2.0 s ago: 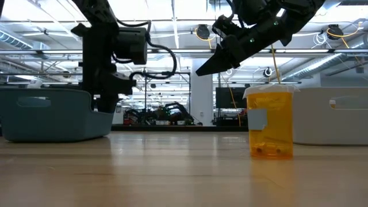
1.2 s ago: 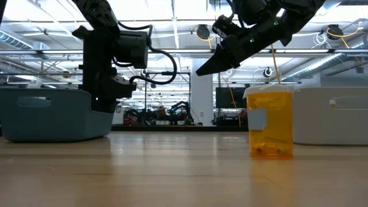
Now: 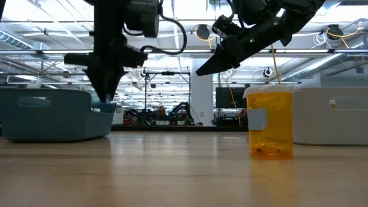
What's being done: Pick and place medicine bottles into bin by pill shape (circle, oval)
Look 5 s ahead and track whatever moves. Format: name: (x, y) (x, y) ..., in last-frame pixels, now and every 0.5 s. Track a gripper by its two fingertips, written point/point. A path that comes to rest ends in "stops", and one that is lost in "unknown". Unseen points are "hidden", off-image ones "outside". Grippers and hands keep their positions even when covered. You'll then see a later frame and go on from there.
small translucent blue pill bottle: (101, 107) (100, 66) (144, 24) (179, 10) (176, 12) (173, 14) (171, 15) (171, 15) (170, 13) (174, 24) (178, 39)
robot's left gripper: (110, 101)/(104, 102) (116, 67)/(111, 67) (155, 15)/(154, 13) outside (185, 12)/(187, 8) (171, 5)/outside (170, 5)/outside (170, 3)/outside (170, 0)/outside (166, 30)/(169, 22) (149, 55)/(157, 42)
robot's right gripper: (198, 74)/(199, 74) (195, 69)/(197, 71) (187, 40)/(187, 47) (188, 35)/(188, 42) (190, 61)/(192, 65) (170, 59)/(174, 63) (167, 40)/(171, 47) (168, 15)/(170, 24) (169, 16)/(170, 21) (171, 41)/(173, 43) (176, 39)/(177, 45)

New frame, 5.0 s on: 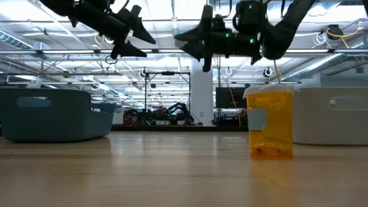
small translucent blue pill bottle: (178, 39) (188, 13) hidden hidden (198, 10) (201, 19) (197, 27) (197, 28) (197, 28) (197, 27) (197, 24)
robot's left gripper: (149, 55)/(157, 42) (152, 31)/(159, 12) (155, 16)/outside (160, 9)/outside (176, 22)/outside (188, 34)/(196, 6) (191, 35)/(196, 16) (192, 29)/(195, 20) (191, 32)/(195, 18) (192, 29)/(194, 21) (192, 29)/(194, 21)
robot's right gripper: (176, 39)/(177, 45) (190, 10)/(191, 18) outside/(192, 4) outside (198, 4)/(200, 14) (202, 15)/(204, 25) (198, 25)/(200, 34) (197, 26)/(200, 34) (197, 26)/(200, 35) (197, 26)/(199, 34) (196, 17)/(200, 32)

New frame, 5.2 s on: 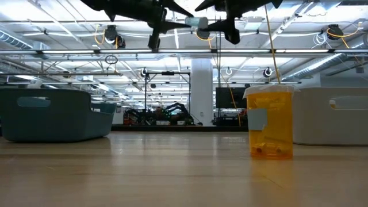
robot's left gripper: (191, 26)/(193, 17) outside outside outside outside outside outside outside outside (187, 4)/outside (201, 7)/outside
robot's right gripper: (196, 11)/(201, 29) outside outside outside outside outside outside outside outside outside outside

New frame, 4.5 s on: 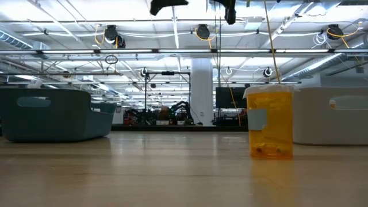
robot's left gripper: (187, 4)/outside (201, 7)/outside (203, 3)/outside (202, 6)/outside (202, 4)/outside outside outside outside outside outside outside
robot's right gripper: outside outside outside outside outside outside outside outside outside outside outside/(206, 4)

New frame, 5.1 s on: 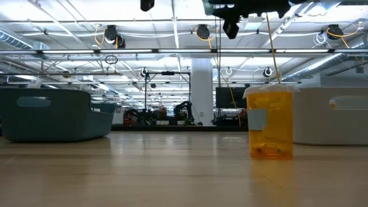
small translucent blue pill bottle: (208, 2) (210, 31) (215, 48) (215, 48) (215, 49) (215, 49) (214, 49) (187, 48) (138, 59) (125, 77) (111, 96)
robot's left gripper: outside (178, 4)/outside (198, 31)/(206, 15) (206, 45)/(215, 30) (209, 49)/(217, 38) (214, 44)/(218, 37) (214, 44)/(218, 38) (190, 43)/(194, 38) (142, 57)/(147, 54) (103, 80)/(112, 81) (103, 97)/(113, 98)
robot's right gripper: (209, 2)/(207, 10) (210, 35)/(211, 39) (216, 51)/(216, 55) (216, 51)/(216, 55) (216, 51)/(216, 55) (216, 51)/(216, 55) (216, 51)/(216, 55) (219, 42)/(219, 51) stops

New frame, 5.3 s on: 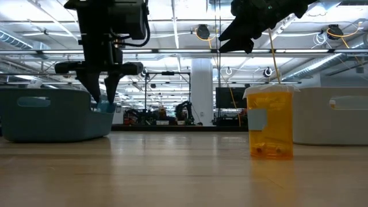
small translucent blue pill bottle: (103, 108) (103, 112) (102, 116) hidden hidden hidden hidden hidden hidden hidden hidden
robot's left gripper: (101, 104)/(111, 104) (99, 111)/(110, 112) (99, 111)/(109, 112) (96, 112)/(111, 112) (95, 109)/(114, 110) (89, 93)/(107, 95) (55, 82)/(78, 85) (32, 102)/(57, 109) (31, 113)/(51, 118) (33, 118)/(48, 122) (33, 121)/(48, 125)

